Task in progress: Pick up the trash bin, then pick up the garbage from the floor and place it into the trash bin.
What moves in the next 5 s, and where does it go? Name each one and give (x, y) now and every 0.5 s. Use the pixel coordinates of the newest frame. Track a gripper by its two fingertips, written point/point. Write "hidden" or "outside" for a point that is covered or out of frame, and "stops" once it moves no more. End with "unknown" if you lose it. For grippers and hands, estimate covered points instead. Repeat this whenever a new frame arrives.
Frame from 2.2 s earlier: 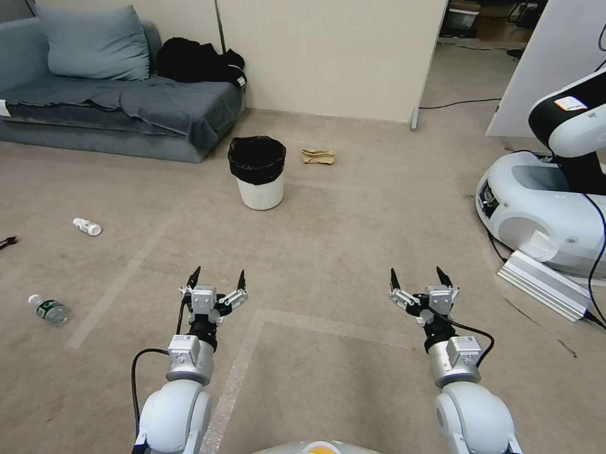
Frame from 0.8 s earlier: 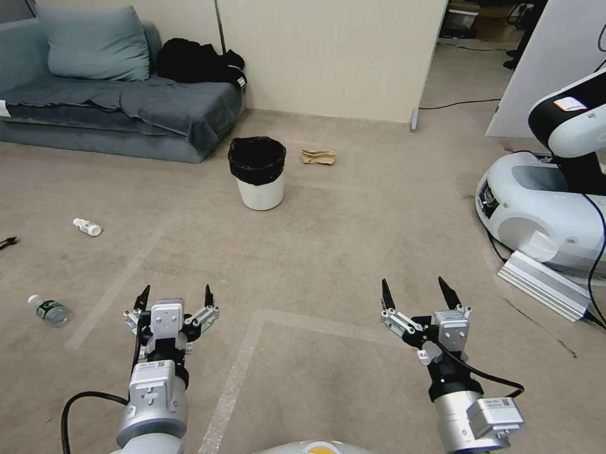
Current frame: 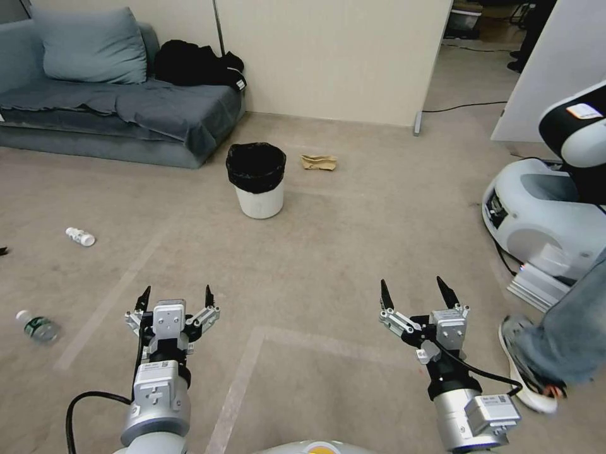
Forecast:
white trash bin with black liner: (257, 180) (252, 202) (246, 228) (238, 257) (232, 284) (228, 308) (224, 327) (224, 327) (224, 327) (224, 328) (219, 327)
crumpled brown paper bag: (319, 163) (320, 179) (322, 197) (323, 217) (324, 234) (324, 249) (325, 261) stops
small white plastic bottle: (80, 236) (55, 268) (29, 303) (8, 343) hidden hidden hidden hidden hidden hidden hidden
robot's left gripper: (149, 290)/(207, 287) (150, 289)/(208, 286) (148, 289)/(207, 286) (148, 289)/(206, 286) (149, 289)/(207, 286) (150, 289)/(207, 287) (142, 283)/(198, 278) (159, 296)/(206, 288) (154, 313)/(198, 304) (162, 324)/(194, 316) (167, 329)/(178, 325)

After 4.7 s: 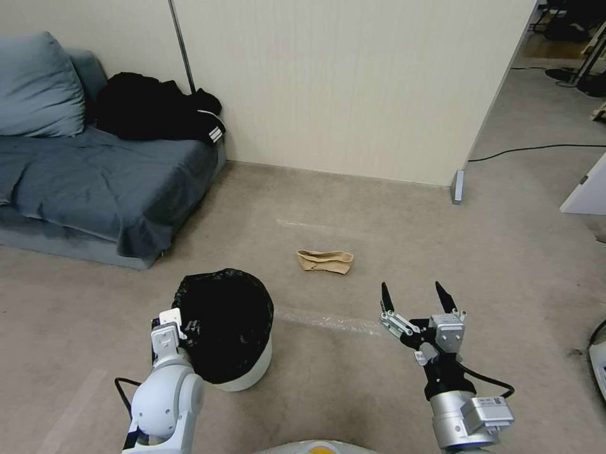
white trash bin with black liner: (223, 329) (217, 326) (216, 326) (215, 323) (218, 322) (221, 323) (220, 322) (218, 320) (216, 318) stops
crumpled brown paper bag: (325, 261) (325, 261) (325, 261) (325, 261) (325, 261) (325, 264) (327, 279) (329, 302) (331, 324) (331, 333) (331, 333)
robot's left gripper: (168, 327)/(191, 320) (165, 329)/(172, 327) (170, 327)/(174, 325) (162, 305)/(163, 305) (162, 315)/(163, 315) (164, 314)/(165, 314) (164, 313)/(166, 313) (165, 314)/(166, 314) (161, 311)/(162, 310) (156, 307)/(158, 307) (154, 307)/(155, 306)
robot's right gripper: (436, 285)/(384, 285) (433, 285)/(381, 287) (441, 279)/(388, 281) (437, 264)/(386, 266) (431, 261)/(380, 265) (421, 263)/(372, 270) (420, 264)/(371, 271) (418, 263)/(370, 271) (414, 251)/(366, 263) (400, 230)/(359, 246) (373, 229)/(342, 254)

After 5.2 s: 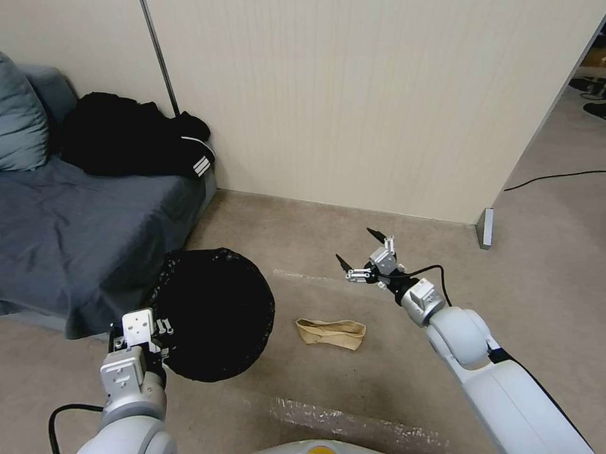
white trash bin with black liner: (212, 315) (215, 316) (215, 316) (216, 318) (216, 320) (215, 324) (215, 328) (216, 328) (220, 327) (223, 326) (226, 326)
crumpled brown paper bag: (331, 333) (331, 333) (331, 333) (331, 333) (331, 333) (331, 333) (329, 333) (329, 335) (312, 292) (294, 250) (259, 287)
robot's left gripper: (154, 307)/(156, 306) (158, 307)/(160, 307) (158, 308)/(160, 307) (159, 309)/(160, 309) (159, 311)/(161, 311) (158, 317)/(160, 316) (158, 320)/(160, 320) (160, 320)/(161, 319) (163, 318)/(164, 318) (168, 317)/(170, 316) (172, 315)/(173, 315)
robot's right gripper: (365, 231)/(336, 257) (348, 244)/(326, 274) (346, 280)/(332, 314) (349, 305)/(341, 344) (347, 315)/(340, 353) (339, 321)/(332, 352) (335, 328)/(332, 341) (337, 333)/(337, 333) (333, 292)/(333, 292) (309, 254)/(309, 254) (271, 301)/(270, 301)

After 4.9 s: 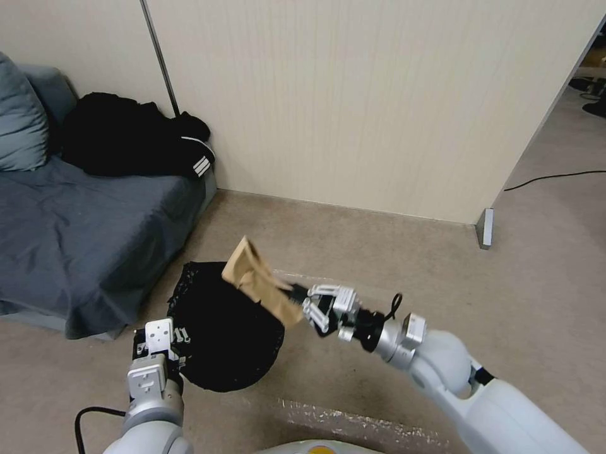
crumpled brown paper bag: (262, 282) (246, 309) (242, 321) (244, 328) (246, 336) (247, 342) (248, 341) (248, 340) (246, 342) stops
small white plastic bottle: hidden hidden hidden hidden hidden hidden hidden hidden hidden (40, 347) (96, 315)
robot's right gripper: (278, 289)/(278, 289) (263, 311)/(263, 311) (259, 296)/(247, 319) (261, 287)/(238, 335) (274, 282)/(251, 331) (299, 251)/(271, 304) (362, 230)/(319, 267) (378, 250)/(334, 272) (375, 253)/(332, 276) stops

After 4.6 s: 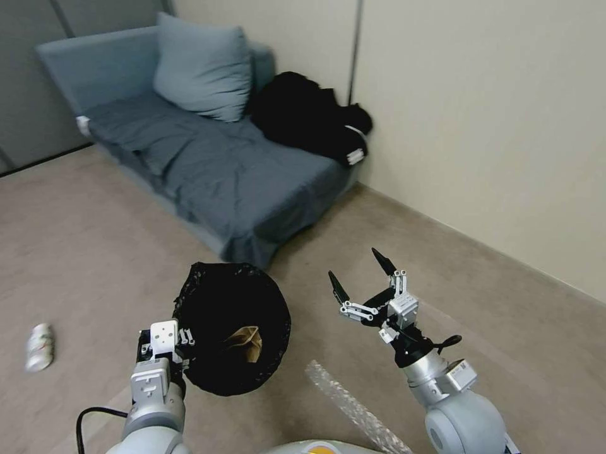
small white plastic bottle: (40, 347) (110, 307) (181, 268) (244, 242) (298, 236) (327, 236) (327, 236) (328, 249) (329, 273) (330, 297) (330, 295)
robot's right gripper: (373, 252)/(331, 274) (371, 253)/(330, 276) (369, 253)/(328, 276) (368, 254)/(327, 278) (368, 253)/(327, 276) (369, 252)/(328, 276) (371, 251)/(330, 274) (372, 250)/(331, 272) (373, 249)/(332, 271) (374, 248)/(333, 270) (374, 245)/(333, 262)

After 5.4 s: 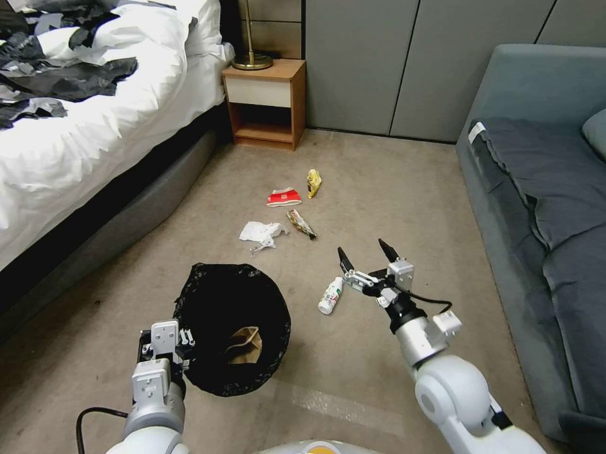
white trash bin with black liner: (232, 329) (231, 332) (231, 334) (231, 336) (230, 337) (230, 338) (230, 341) stops
crumpled brown paper bag: (243, 345) (242, 349) (242, 351) (242, 353) (241, 354) (241, 355) (241, 358) stops
small white plastic bottle: (330, 295) (330, 295) (330, 295) (330, 295) (330, 295) (330, 295) (330, 295) (333, 295) (338, 295) (328, 287) (297, 270)
robot's left gripper: (177, 316)/(179, 315) (177, 320)/(178, 320) (177, 322)/(178, 321) (175, 322)/(176, 322) (175, 323)/(177, 322) (175, 324)/(176, 324) (175, 329)/(176, 328) stops
robot's right gripper: (379, 242)/(340, 250) (360, 255)/(328, 258) (336, 284)/(307, 285) (341, 284)/(312, 286) (350, 280)/(322, 280) (351, 284)/(324, 284) (346, 289)/(320, 288) (343, 293)/(324, 292) (341, 293)/(330, 292) (348, 275)/(337, 275) (322, 220)/(310, 223)

